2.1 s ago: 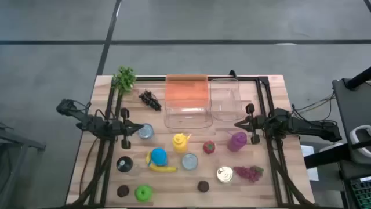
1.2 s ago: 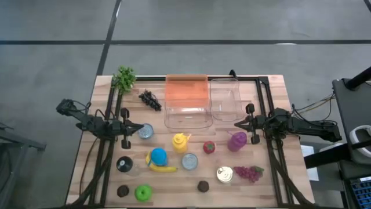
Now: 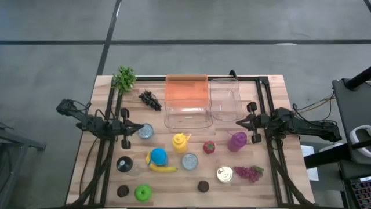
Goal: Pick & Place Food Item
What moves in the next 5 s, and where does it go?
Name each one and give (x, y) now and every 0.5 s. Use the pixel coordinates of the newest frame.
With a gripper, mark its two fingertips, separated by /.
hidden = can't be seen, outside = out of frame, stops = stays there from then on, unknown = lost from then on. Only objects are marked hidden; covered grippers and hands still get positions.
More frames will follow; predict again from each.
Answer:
robot's left gripper: (144, 126)/(144, 127) (144, 126)/(144, 127) (144, 126)/(144, 127) (144, 126)/(144, 127) (144, 126)/(144, 127) (144, 126)/(144, 126) (142, 125)/(142, 125) (140, 125)/(140, 125) (142, 120)/(142, 120) (142, 116)/(142, 116) (141, 115)/(141, 115)
robot's right gripper: (236, 123)/(236, 123) (255, 112)/(255, 112) (274, 99)/(274, 99) (257, 109)/(257, 108) (251, 112)/(251, 112) (242, 114)/(242, 114) (236, 117)/(236, 117) (236, 120)/(236, 119) (239, 125)/(239, 124) stops

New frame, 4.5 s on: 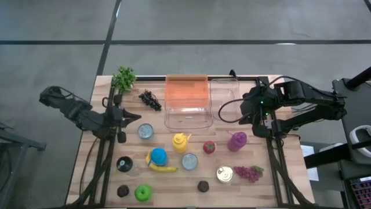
robot's right gripper: (239, 124)/(239, 124) (239, 125)/(239, 125) (241, 126)/(241, 125) (244, 134)/(242, 128) (246, 139)/(243, 133) (245, 139)/(242, 134) (243, 138)/(241, 134) (242, 138)/(240, 135) (242, 139)/(240, 135) (242, 138)/(241, 136) (241, 136)/(240, 134)

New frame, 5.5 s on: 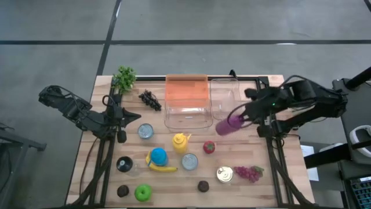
purple squeeze bottle: (230, 124) (229, 99) (231, 85) stops
robot's right gripper: (239, 120)/(239, 118) (232, 91)/(232, 89) (237, 77)/(238, 75) (233, 76)/(234, 75) (233, 76)/(234, 75) (231, 79)/(232, 78) (232, 78)/(233, 77) (231, 79)/(234, 76) (232, 77)/(235, 73) (238, 81)/(240, 76) (236, 111)/(235, 107)

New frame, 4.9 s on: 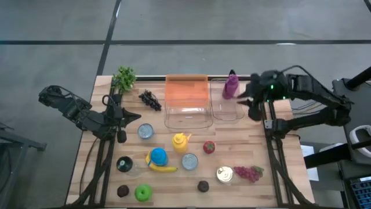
purple grape bunch: (249, 173) (249, 173) (249, 173) (249, 173) (249, 173) (249, 173) (249, 173) (249, 173) (246, 168) (240, 160) (234, 152)
robot's right gripper: (236, 104)/(236, 100) (239, 136)/(238, 133) (242, 151)/(240, 148) (244, 155)/(243, 153) (243, 162)/(240, 157) (244, 169)/(241, 164) (244, 170)/(242, 165) (243, 171)/(241, 167) (243, 170)/(243, 170) (242, 164)/(242, 164) (236, 150)/(236, 150)

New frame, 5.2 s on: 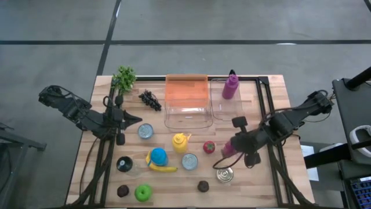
purple grape bunch: (231, 149) (222, 138) (214, 130) (201, 113) (192, 113) (191, 112) (192, 114) (192, 114) (192, 113) (189, 114) (185, 106)
robot's left gripper: (143, 119)/(143, 120) (152, 124)/(152, 129) (155, 110)/(157, 120) (167, 101)/(171, 114) (181, 101)/(184, 113) (187, 106)/(188, 117) (188, 110)/(188, 113) (188, 112)/(188, 112) (188, 111)/(188, 111) (188, 111)/(188, 111) (187, 100)/(187, 100)
robot's right gripper: (231, 144)/(231, 144) (225, 132)/(225, 132) (215, 123)/(215, 123) (202, 108)/(202, 108) (193, 108)/(193, 108) (192, 108)/(192, 108) (192, 108)/(192, 108) (192, 108)/(192, 108) (192, 108)/(192, 108) (192, 111)/(191, 105) (194, 110)/(193, 101)

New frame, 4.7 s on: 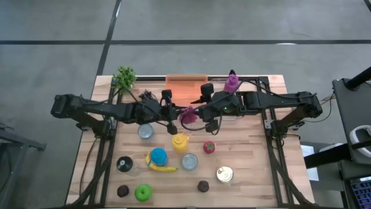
purple grape bunch: (188, 115) (184, 100) (176, 87) (173, 79) (177, 79) (182, 81) (180, 81) (183, 87) (185, 91) stops
robot's left gripper: (188, 108)/(188, 108) (183, 93)/(183, 93) (173, 78)/(173, 78) (172, 76)/(172, 76) (176, 77)/(176, 77) (176, 81)/(176, 81) (174, 81)/(175, 82) (173, 80)/(175, 84) (171, 75)/(174, 81) (162, 79)/(165, 85) (162, 98)/(163, 105)
robot's right gripper: (192, 111)/(191, 104) (197, 108)/(196, 99) (200, 105)/(200, 96) (200, 105)/(200, 96) (200, 105)/(200, 96) (200, 105)/(200, 96) (201, 105)/(201, 96) (201, 105)/(201, 96) (200, 105)/(201, 96) (201, 106)/(201, 97) (206, 113)/(205, 104)

